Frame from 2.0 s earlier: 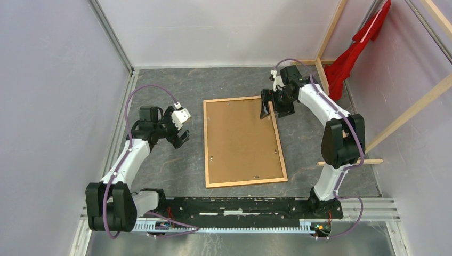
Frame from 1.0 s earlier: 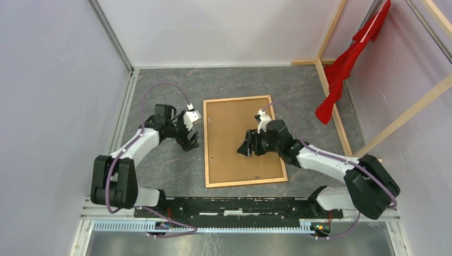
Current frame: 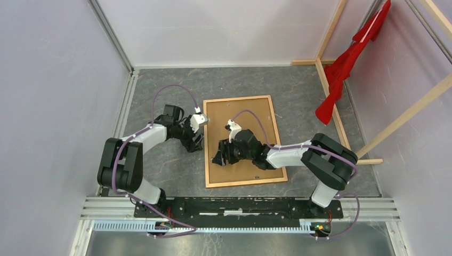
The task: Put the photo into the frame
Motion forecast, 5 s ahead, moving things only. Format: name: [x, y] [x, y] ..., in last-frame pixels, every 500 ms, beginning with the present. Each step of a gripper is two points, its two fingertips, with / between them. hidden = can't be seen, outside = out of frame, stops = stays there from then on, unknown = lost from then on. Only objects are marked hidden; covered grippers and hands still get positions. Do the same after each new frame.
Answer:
robot's left gripper: [196, 136]/[202, 148] [198, 134]/[204, 146] [199, 135]/[205, 146] [199, 135]/[205, 147] [199, 135]/[205, 147] [199, 135]/[205, 147] [198, 134]/[204, 146] [197, 117]/[205, 127] [200, 121]/[205, 127] stops
robot's right gripper: [213, 161]/[222, 157] [210, 162]/[219, 158] [208, 162]/[215, 159] [206, 162]/[213, 159] [205, 161]/[211, 158] [204, 161]/[210, 159] [203, 158]/[210, 155] [212, 117]/[220, 116] [209, 119]/[216, 118] [206, 118]/[212, 117] [206, 119]/[210, 118]

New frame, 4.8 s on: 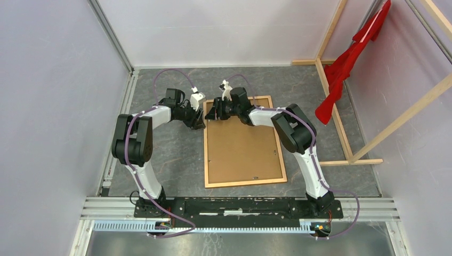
wooden picture frame: [242, 141] [242, 141] [242, 141] [242, 141] [242, 141] [242, 141] [242, 141] [242, 141] [242, 141] [236, 137] [231, 134]
robot's left gripper: [201, 122]/[205, 126] [201, 122]/[205, 126] [201, 122]/[205, 126] [201, 122]/[205, 126] [201, 122]/[205, 126] [201, 122]/[205, 126] [202, 123]/[205, 126] [196, 122]/[202, 129] [194, 138]/[198, 148] [201, 151]/[203, 162] [211, 165]/[211, 181]
robot's right gripper: [206, 118]/[211, 117] [206, 120]/[210, 119] [205, 120]/[209, 119] [204, 119]/[208, 118] [208, 116]/[212, 115] [206, 120]/[209, 119] [205, 120]/[208, 120] [214, 107]/[223, 105] [267, 112]/[283, 116] [250, 109]/[264, 111] [223, 99]/[237, 99]

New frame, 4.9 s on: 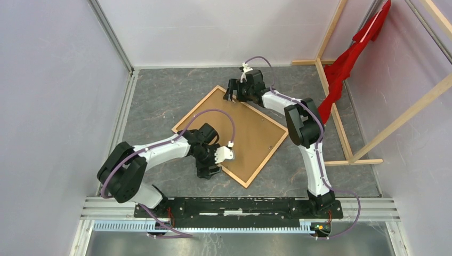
robot's left gripper: [209, 163]/[210, 177] [212, 145]/[212, 162] [167, 108]/[173, 114] [172, 124]/[177, 130] [175, 138]/[179, 146] [175, 129]/[179, 137] [181, 135]/[184, 140] [183, 135]/[185, 139] stops
robot's right gripper: [224, 99]/[238, 98] [224, 98]/[237, 97] [262, 119]/[279, 121] [267, 154]/[282, 157] [264, 129]/[279, 133] [262, 120]/[277, 120] [208, 136]/[220, 130] [195, 141]/[205, 136] [188, 142]/[196, 137] [186, 143]/[194, 138] [185, 144]/[193, 139]

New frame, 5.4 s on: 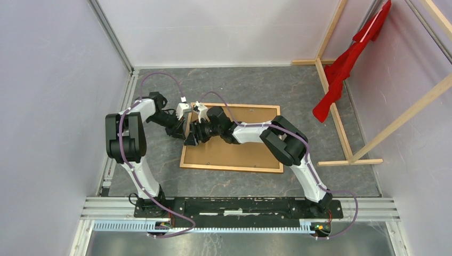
wooden picture frame: [233, 137] [233, 137] [233, 137] [233, 137] [233, 137] [233, 137] [233, 137] [233, 137] [227, 132] [220, 126] [220, 126]
robot's left gripper: [185, 137]/[186, 138] [185, 137]/[186, 138] [185, 137]/[185, 138] [185, 137]/[185, 138] [185, 137]/[185, 138] [183, 137]/[184, 138] [178, 146]/[179, 149] [180, 151]/[181, 155] [181, 160]/[181, 164] [198, 170]/[196, 178] [174, 112]/[177, 119]
robot's right gripper: [185, 145]/[192, 140] [184, 146]/[191, 142] [184, 146]/[191, 142] [182, 145]/[190, 142] [182, 145]/[189, 141] [184, 145]/[193, 140] [246, 124]/[261, 124] [267, 130]/[283, 133] [243, 102]/[259, 104] [231, 93]/[246, 92] [257, 104]/[274, 105]

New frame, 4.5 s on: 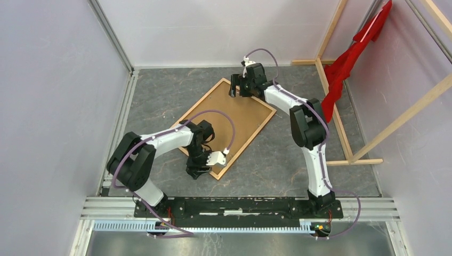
wooden picture frame: [220, 126] [220, 126] [220, 126] [231, 131] [242, 136] stops
robot's left gripper: [198, 170]/[196, 178] [174, 111]/[177, 118] [169, 112]/[172, 115] [184, 129]/[185, 132] [193, 143]/[194, 147] [199, 138]/[200, 142] [199, 139]/[200, 142] [199, 140]/[200, 143] stops
robot's right gripper: [231, 93]/[247, 92] [257, 105]/[274, 106] [260, 141]/[276, 143] [258, 141]/[273, 143] [261, 135]/[276, 137] [229, 149]/[243, 147] [204, 144]/[216, 143] [200, 144]/[211, 143] [198, 144]/[208, 142] stops

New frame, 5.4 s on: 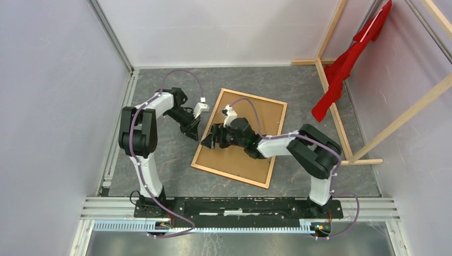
robot's left gripper: [198, 139]/[198, 140] [202, 125]/[203, 127] stops
robot's right gripper: [202, 142]/[214, 139] [220, 125]/[232, 124] [210, 114]/[221, 114] [210, 111]/[220, 112] [210, 109]/[220, 110] [210, 109]/[220, 110] [211, 110]/[221, 112] [210, 108]/[219, 110] [209, 107]/[218, 110] [209, 106]/[217, 110] [235, 96]/[246, 99]

